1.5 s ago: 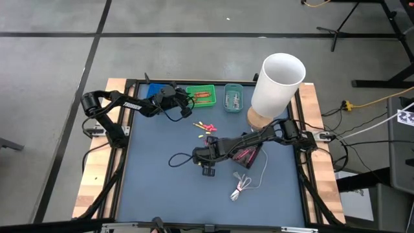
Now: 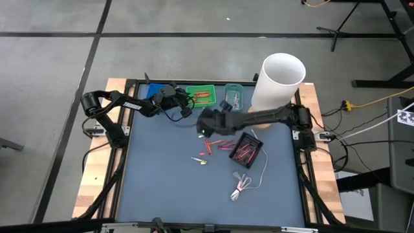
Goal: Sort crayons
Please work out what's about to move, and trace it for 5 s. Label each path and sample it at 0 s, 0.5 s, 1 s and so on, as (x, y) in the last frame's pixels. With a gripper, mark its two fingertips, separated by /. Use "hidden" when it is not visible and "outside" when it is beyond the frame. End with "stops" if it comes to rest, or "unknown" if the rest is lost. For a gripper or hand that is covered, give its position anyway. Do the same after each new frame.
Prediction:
white crayon: (199, 160) (199, 160) (199, 160) (199, 160) (199, 160) (199, 160) (199, 160) (199, 160) (201, 157) (205, 139) (209, 121)
robot's left gripper: (192, 94)/(193, 97) (192, 94)/(193, 97) (197, 102)/(198, 105) (203, 129)/(203, 133) (195, 158)/(194, 161) (195, 158)/(194, 162) (195, 157)/(194, 161) (195, 159)/(194, 161) (194, 159)/(194, 160) (197, 154)/(197, 154) (206, 129)/(206, 129)
robot's right gripper: (211, 115)/(211, 114) (226, 99)/(227, 99) (228, 97)/(229, 97) (226, 98)/(230, 96) (226, 99)/(231, 95) (226, 99)/(231, 95) (226, 99)/(231, 95) (225, 99)/(231, 95) (219, 113)/(224, 108) (226, 133)/(229, 126) (230, 147)/(232, 140)

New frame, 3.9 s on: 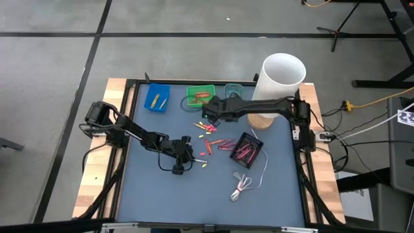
white crayon: (200, 161) (204, 143) (208, 125) (215, 106) (230, 95) (228, 90) (230, 96) (231, 100) stops
robot's left gripper: (194, 160)/(194, 160) (196, 157)/(196, 157) (204, 135)/(204, 135) (211, 108)/(211, 108) (228, 97)/(228, 97) (225, 96)/(225, 96) (227, 98)/(228, 98) (228, 98)/(230, 100) (224, 108)/(224, 110) (200, 123)/(200, 126) (188, 133)/(188, 135)
robot's right gripper: (221, 109)/(225, 104) (224, 128)/(227, 122) (230, 145)/(232, 137) (228, 150)/(230, 142) (228, 150)/(230, 143) (227, 150)/(229, 143) (227, 151)/(229, 143) (227, 151)/(229, 143) (228, 150)/(230, 143) (225, 146)/(226, 138) (216, 142)/(217, 135)

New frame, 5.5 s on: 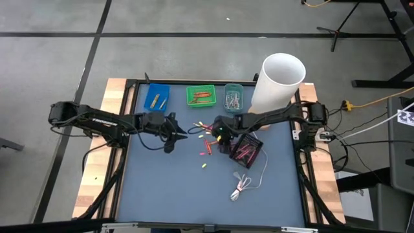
orange crayon: (217, 142) (215, 141) (214, 141) (207, 128) (200, 106) (199, 98) stops
robot's left gripper: (188, 134)/(188, 137) (188, 135)/(188, 139) (188, 136)/(187, 139) (188, 136)/(187, 139) (188, 133)/(188, 136) (188, 129)/(188, 133) (189, 127)/(189, 130) (192, 122)/(193, 126) (199, 121)/(199, 125) (196, 123)/(196, 128) (194, 126)/(194, 128)
robot's right gripper: (217, 144)/(217, 137) (215, 145)/(215, 140) (215, 142)/(215, 142) (204, 136)/(205, 135) (199, 106)/(199, 105) (201, 95)/(201, 94) (201, 95)/(201, 94) stops

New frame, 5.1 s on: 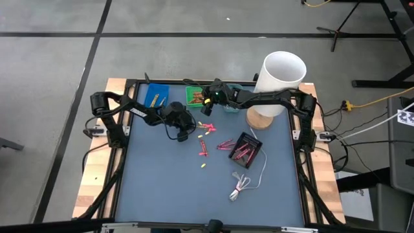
yellow crayon: (199, 127) (201, 126) (197, 127) (199, 126) (184, 106) hidden hidden hidden hidden hidden hidden
robot's left gripper: (194, 126)/(194, 128) (194, 128)/(194, 129) (193, 128)/(193, 129) (195, 127)/(195, 127) (177, 105)/(177, 105) (156, 101)/(156, 101) stops
robot's right gripper: (200, 98)/(203, 92) (197, 103)/(200, 96) (192, 116)/(194, 109) (195, 133)/(195, 124) (196, 144)/(196, 136) (198, 149)/(198, 141) (197, 146)/(200, 139) (202, 146)/(206, 140) stops

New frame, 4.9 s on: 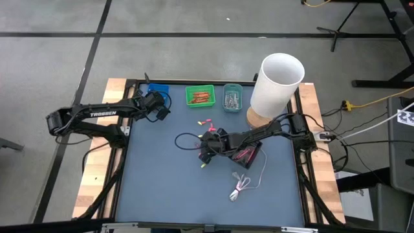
robot's left gripper: (155, 99)/(158, 102) (155, 100)/(158, 102) (155, 100)/(158, 102) (156, 100)/(159, 102) (156, 100)/(159, 102) (156, 100)/(159, 102) (156, 100)/(159, 102) (168, 101)/(171, 104) (180, 122)/(181, 125) (191, 142)/(190, 145) (198, 148)/(197, 152)
robot's right gripper: (204, 147)/(208, 141) (205, 145)/(207, 143) (206, 144)/(206, 144) (203, 135)/(203, 135) (193, 109)/(193, 108) (200, 91)/(201, 90) (200, 91)/(201, 90) (199, 92)/(202, 88) (195, 97)/(198, 92) (190, 106)/(192, 99) (196, 129)/(196, 121)

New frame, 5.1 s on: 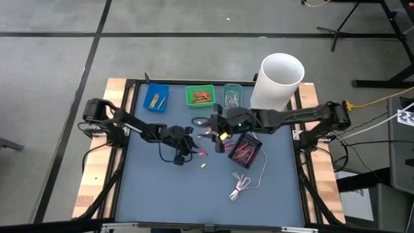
pink crayon: (202, 148) (202, 148) (203, 148) (204, 147) (207, 148) (216, 150) (230, 151) (239, 152) stops
robot's left gripper: (199, 149)/(198, 153) (201, 145)/(200, 148) (199, 144)/(198, 147) (198, 146)/(197, 149) (201, 147)/(201, 147) (213, 151)/(212, 151) (224, 150)/(224, 150) (236, 150)/(236, 150) (239, 147)/(239, 149) stops
robot's right gripper: (198, 134)/(198, 126) (203, 145)/(202, 137) (205, 145)/(204, 137) (206, 146)/(205, 138) (219, 149)/(220, 141) (226, 151)/(226, 143) (234, 146)/(235, 139) (238, 138)/(239, 131) stops

